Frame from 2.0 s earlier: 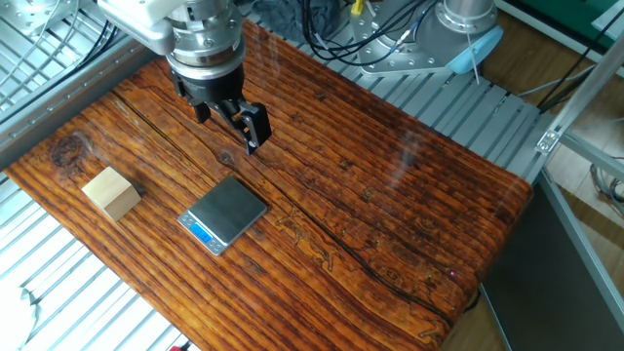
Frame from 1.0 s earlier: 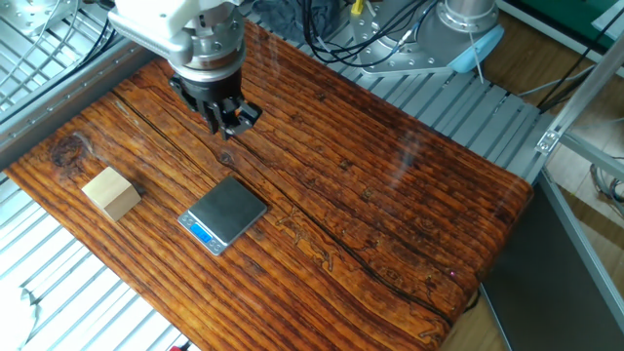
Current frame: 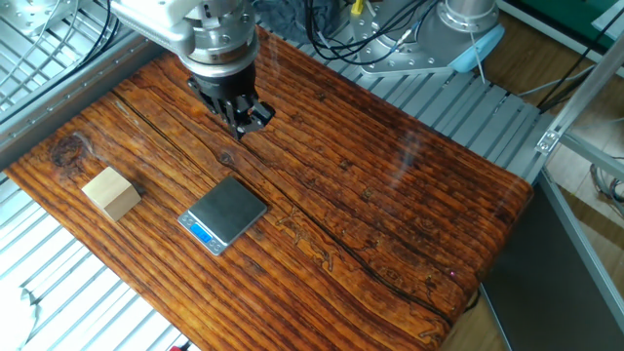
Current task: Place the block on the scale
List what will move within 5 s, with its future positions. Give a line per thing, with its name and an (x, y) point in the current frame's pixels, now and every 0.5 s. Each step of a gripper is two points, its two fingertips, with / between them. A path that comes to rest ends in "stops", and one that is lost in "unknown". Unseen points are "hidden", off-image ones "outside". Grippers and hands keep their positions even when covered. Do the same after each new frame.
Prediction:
gripper: (239, 130)/(238, 129) (226, 136)/(226, 135) (210, 129)/(210, 129) (211, 124)/(210, 124) (201, 120)/(201, 120) (198, 118)/(198, 118) (177, 112)/(176, 112) (145, 105)/(144, 105) (131, 116)/(128, 114) (121, 131)/(112, 125) (114, 150)/(101, 142)

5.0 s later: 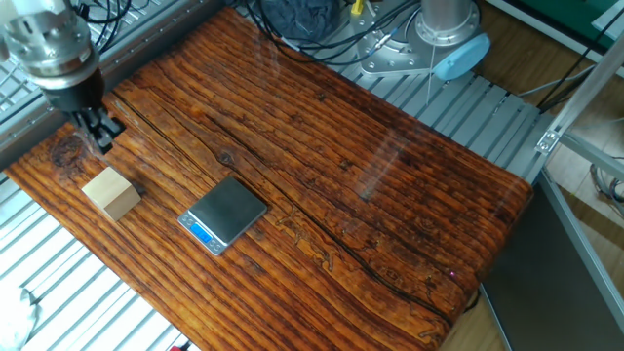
gripper: (112, 153)/(100, 144) (112, 158)/(100, 150) (114, 153)/(104, 147) (119, 148)/(108, 141) (114, 150)/(104, 144) (98, 152)/(88, 146) (78, 157)/(66, 149) (82, 171)/(64, 159) (91, 172)/(74, 159) (100, 173)/(82, 161) (99, 176)/(82, 164)

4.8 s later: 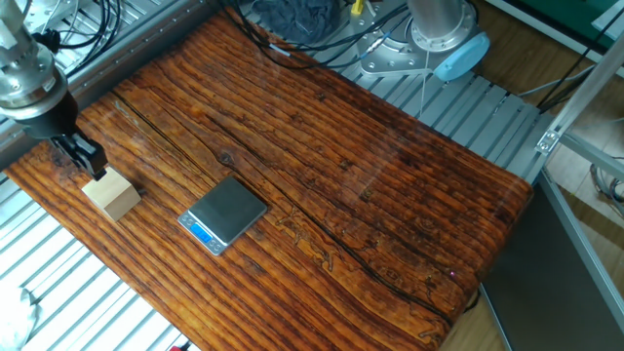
gripper: (100, 176)/(83, 163) (99, 174)/(81, 162) (97, 168)/(80, 157) (100, 177)/(79, 160) (102, 192)/(79, 172) (108, 196)/(84, 176) (115, 190)/(87, 173) (117, 193)/(86, 176) (115, 201)/(87, 184) stops

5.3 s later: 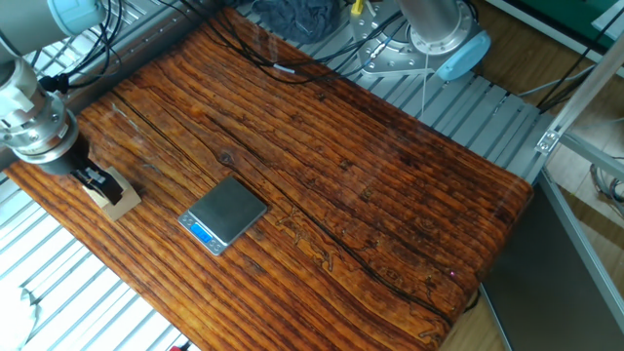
gripper: (116, 200)/(90, 182) (117, 197)/(91, 178) (117, 199)/(92, 179) (117, 201)/(93, 180) (115, 201)/(93, 178) (116, 201)/(92, 176) (115, 201)/(91, 176) (111, 202)/(92, 176) (112, 203)/(94, 176) (115, 200)/(97, 175) (118, 195)/(99, 170)

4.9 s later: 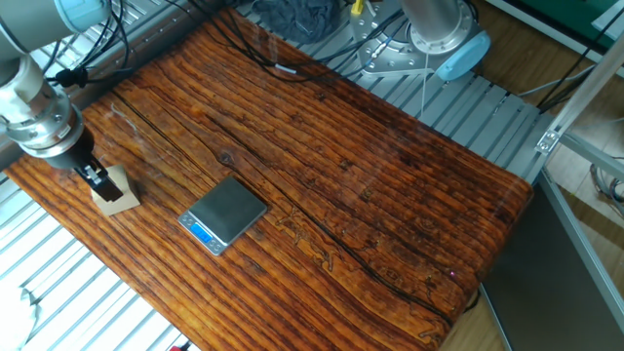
gripper: (117, 196)/(99, 171) (119, 194)/(100, 168) (118, 195)/(100, 168) (119, 197)/(103, 170) (122, 193)/(105, 167) (123, 191)/(106, 165) (124, 192)/(98, 170) (124, 185)/(86, 174) (123, 183)/(83, 178) (129, 183)/(88, 181) (129, 179)/(90, 178)

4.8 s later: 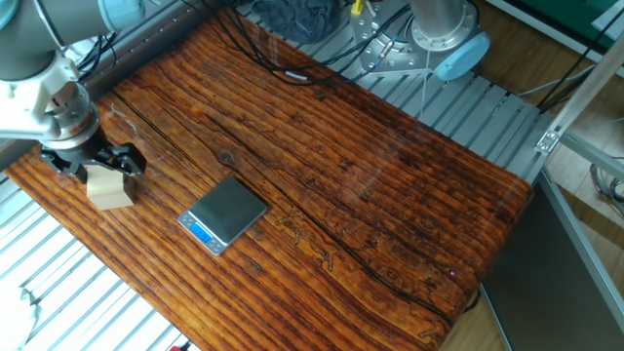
wooden block: (110, 186) (113, 184) (113, 184) (113, 184) (113, 184) (113, 184) (113, 183) (112, 174) (118, 175) (131, 180) (143, 185)
gripper: (130, 181)/(90, 180) (129, 174)/(89, 173) (130, 171)/(90, 171) (132, 171)/(89, 171) (132, 176)/(89, 176) (132, 183)/(96, 183) (125, 184)/(108, 184) (116, 174)/(112, 174) (122, 175)/(118, 173) (136, 182)/(133, 180) (146, 183)/(145, 182)

